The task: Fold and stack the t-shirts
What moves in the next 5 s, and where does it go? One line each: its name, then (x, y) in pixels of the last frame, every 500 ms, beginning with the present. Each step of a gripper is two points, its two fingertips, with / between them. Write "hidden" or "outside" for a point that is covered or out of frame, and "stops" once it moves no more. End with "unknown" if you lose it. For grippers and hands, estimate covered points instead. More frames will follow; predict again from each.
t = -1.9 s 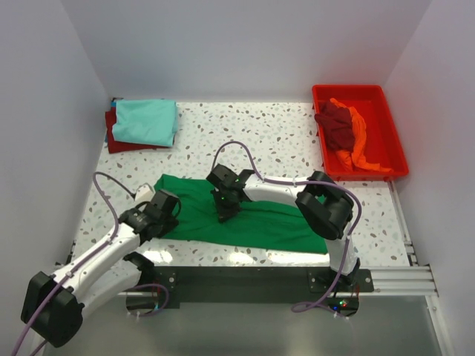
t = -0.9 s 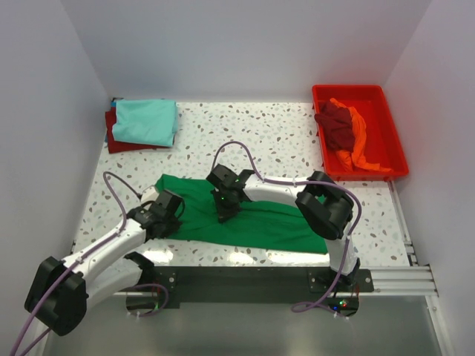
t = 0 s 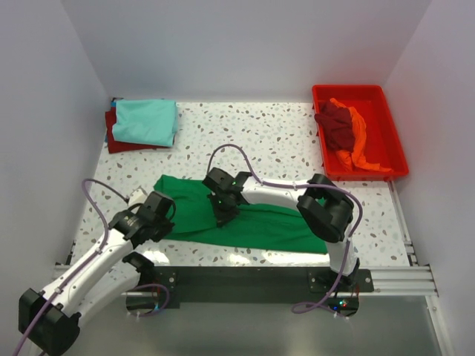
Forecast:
green t-shirt: (240, 214) (240, 214) (240, 214) (240, 214) (240, 215) (242, 216) (253, 207) (257, 205) (260, 203) (261, 201) (255, 186)
robot's left gripper: (169, 229)/(169, 229) (170, 233)/(170, 233) (164, 239)/(176, 228) (174, 217)/(190, 206) (180, 213)/(197, 202) (186, 194)/(204, 187) (205, 164)/(223, 161) (220, 150)/(238, 147) (220, 171)/(238, 164) (222, 173)/(238, 165) (233, 148)/(250, 142)
robot's right gripper: (219, 225)/(219, 225) (220, 225)/(220, 225) (217, 226)/(226, 223) (224, 210)/(238, 206) (268, 199)/(282, 200) (273, 210)/(286, 211) (282, 219)/(296, 220) (277, 207)/(292, 207) (277, 214)/(291, 215) (277, 221)/(291, 223) (255, 224)/(270, 224)

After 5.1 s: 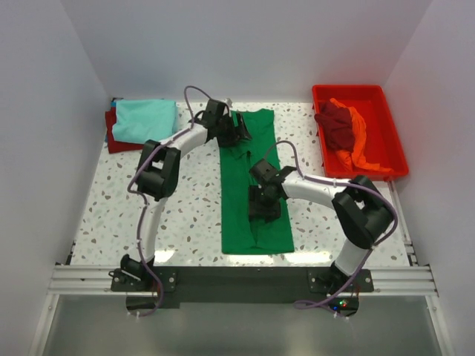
green t-shirt: (253, 182) (245, 176) (245, 175) (245, 175) (245, 175) (245, 175) (245, 175) (245, 175) (246, 175) (246, 172) (246, 162)
robot's left gripper: (234, 144)/(250, 139) (233, 137)/(249, 134) (224, 133)/(243, 133) (202, 214)/(222, 214) (194, 222)/(214, 221) (198, 230)/(215, 229) (205, 235)/(218, 234) (210, 239)/(214, 239) (209, 241)/(209, 241) (214, 224)/(214, 224) (218, 199)/(218, 199)
robot's right gripper: (250, 220)/(264, 222) (239, 213)/(254, 213) (264, 231)/(278, 230) (271, 240)/(281, 240) (271, 240)/(277, 240) (271, 241)/(276, 241) (267, 241)/(276, 241) (269, 242)/(274, 243) (271, 245)/(272, 245) (274, 235)/(275, 235) (271, 206)/(272, 206)

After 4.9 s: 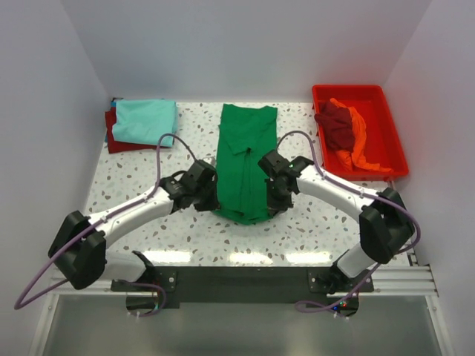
green t-shirt: (246, 164) (246, 156) (246, 151) (246, 149) (246, 149) (246, 149) (247, 149) (249, 153) (248, 159) stops
robot's left gripper: (219, 207)/(219, 207) (219, 167)/(219, 167) (223, 159)/(223, 159) (222, 156)/(222, 156) (209, 153)/(226, 150) (223, 165)/(241, 165) (231, 183)/(248, 184) (236, 189)/(252, 192) (228, 194)/(246, 198) (207, 205)/(226, 204) (200, 212)/(216, 209)
robot's right gripper: (271, 215)/(273, 215) (267, 181)/(268, 181) (270, 170)/(271, 170) (270, 161)/(271, 161) (262, 152)/(276, 153) (253, 158)/(268, 160) (251, 170)/(265, 172) (264, 140)/(278, 144) (275, 178)/(289, 181) (278, 196)/(289, 198) (279, 200)/(284, 201)

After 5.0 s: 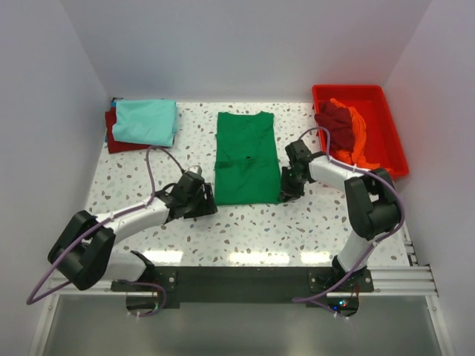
green t-shirt: (248, 159) (248, 159) (248, 159) (248, 162) (248, 172) (251, 183) (254, 188) (258, 183) (258, 178) (258, 173) (258, 170)
robot's left gripper: (200, 212)/(216, 209) (208, 210)/(219, 207) (213, 203)/(219, 202) (214, 204)/(214, 204) (209, 206)/(209, 206) (203, 216)/(203, 216) (216, 203)/(216, 203) (226, 184)/(226, 184) (225, 168)/(225, 168) (225, 160)/(225, 160) (216, 151)/(228, 143)
robot's right gripper: (279, 200)/(283, 201) (279, 200)/(281, 201) (278, 201)/(280, 201) (280, 203)/(280, 203) (286, 207)/(286, 207) (292, 225)/(292, 225) (297, 212)/(297, 212) (298, 183)/(298, 183) (290, 161)/(290, 161) (283, 148)/(283, 148) (271, 139)/(285, 143)

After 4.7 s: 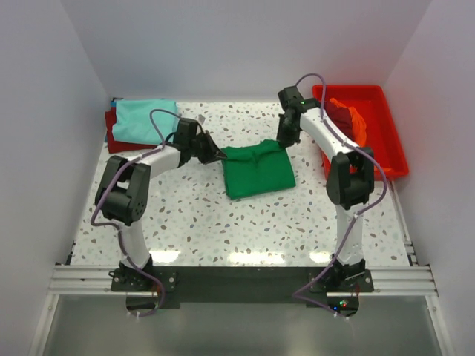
green t-shirt: (258, 170) (258, 170) (258, 170) (258, 170) (261, 170) (261, 168) (240, 160) (202, 143) (177, 118) (172, 113) (164, 113)
robot's left gripper: (225, 157)/(225, 157) (213, 144)/(227, 135) (215, 171)/(230, 165) (221, 177)/(235, 171) (230, 173)/(243, 168) (243, 172)/(243, 172) (213, 153)/(213, 153) (186, 128)/(186, 128) (171, 97)/(172, 97) (164, 92)/(165, 92) (152, 87)/(152, 87)
robot's right gripper: (282, 147)/(282, 147) (270, 133)/(286, 136) (270, 149)/(285, 153) (267, 166)/(281, 170) (267, 169)/(281, 172) (267, 173)/(281, 176) (269, 175)/(283, 178) (271, 182)/(286, 186) (273, 186)/(288, 190) (275, 192)/(289, 195) (275, 194)/(290, 197)

